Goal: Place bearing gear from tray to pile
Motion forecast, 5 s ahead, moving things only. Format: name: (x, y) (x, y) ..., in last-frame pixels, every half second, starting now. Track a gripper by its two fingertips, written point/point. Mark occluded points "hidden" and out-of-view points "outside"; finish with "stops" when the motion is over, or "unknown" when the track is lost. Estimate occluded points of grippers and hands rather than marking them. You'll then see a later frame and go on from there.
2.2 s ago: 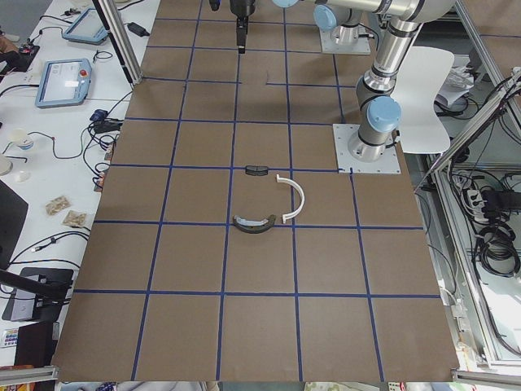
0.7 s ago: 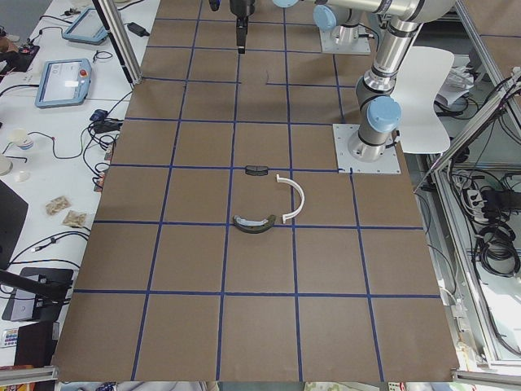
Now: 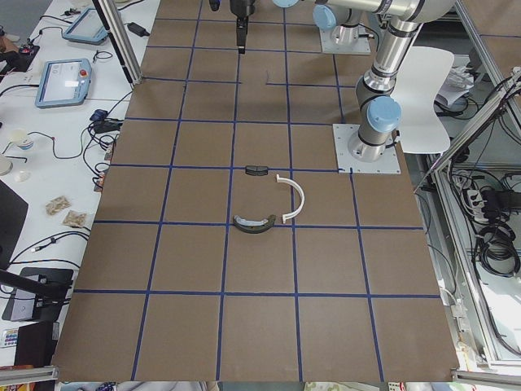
small black bearing gear: hidden hidden hidden (228, 27) (238, 65) (240, 73) (242, 76) (243, 80) stops
robot's left gripper: (242, 54)/(244, 37) (241, 53)/(243, 36) (242, 53)/(243, 36) (241, 53)/(243, 36) (242, 53)/(244, 36) (242, 53)/(244, 36) (242, 53)/(244, 36) (241, 60)/(241, 43) (241, 65)/(241, 49) (247, 77)/(247, 63) (247, 83)/(247, 71)
robot's right gripper: outside outside outside (230, 29)/(228, 27) (238, 70)/(237, 67) (245, 77)/(242, 71) (232, 52)/(227, 41) (230, 8)/outside outside outside outside

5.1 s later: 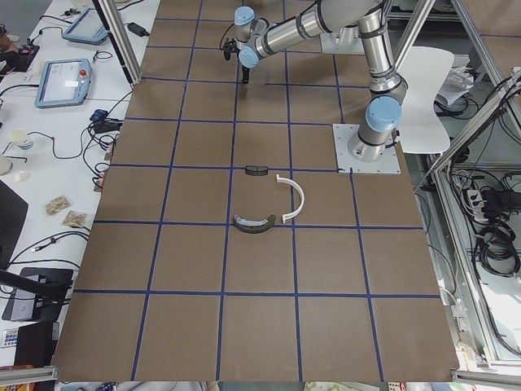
small black bearing gear: (243, 81) (243, 81) (243, 83) (242, 112) (240, 141) (239, 168) (244, 175) (249, 183) (252, 188) stops
small black bearing gear: hidden hidden hidden hidden hidden (225, 16) (231, 42) (236, 68) (239, 85) hidden hidden
robot's left gripper: (247, 84)/(247, 72) (245, 88)/(245, 78) (245, 85)/(245, 80) (238, 85)/(239, 81) (235, 120)/(237, 115) (244, 167)/(245, 161) (250, 185)/(252, 178) (250, 190)/(251, 183) (235, 172)/(240, 157) (234, 124)/(236, 110) (241, 93)/(240, 80)
robot's right gripper: outside outside outside outside outside (228, 19)/(226, 17) (238, 71)/(238, 68) (240, 82)/(240, 78) (235, 66)/(234, 54) (240, 12)/outside outside

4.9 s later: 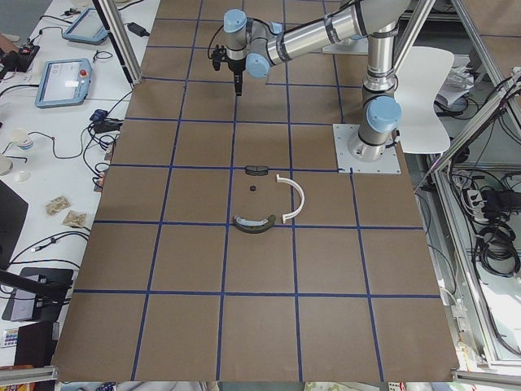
small black bearing gear: hidden hidden (239, 85) (237, 87) (234, 88) (235, 105) (240, 149) (245, 192) (249, 205) (252, 199) (256, 194)
robot's left gripper: (239, 97)/(239, 83) (241, 89)/(240, 77) (237, 90)/(237, 79) (239, 91)/(239, 82) (239, 87)/(239, 84) (229, 101)/(230, 97) (231, 149)/(232, 145) (245, 199)/(246, 194) (257, 205)/(258, 200) (258, 202)/(259, 196) (255, 195)/(256, 190)

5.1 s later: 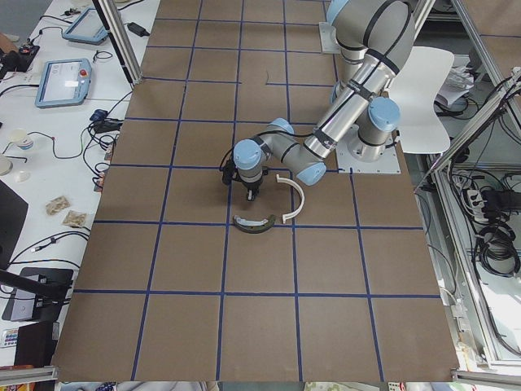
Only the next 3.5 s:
robot's left gripper: (254, 195)/(256, 190) (251, 198)/(254, 183) (238, 161)/(242, 145) (231, 100)/(233, 84) (237, 56)/(240, 41) (245, 59)/(245, 44) stops

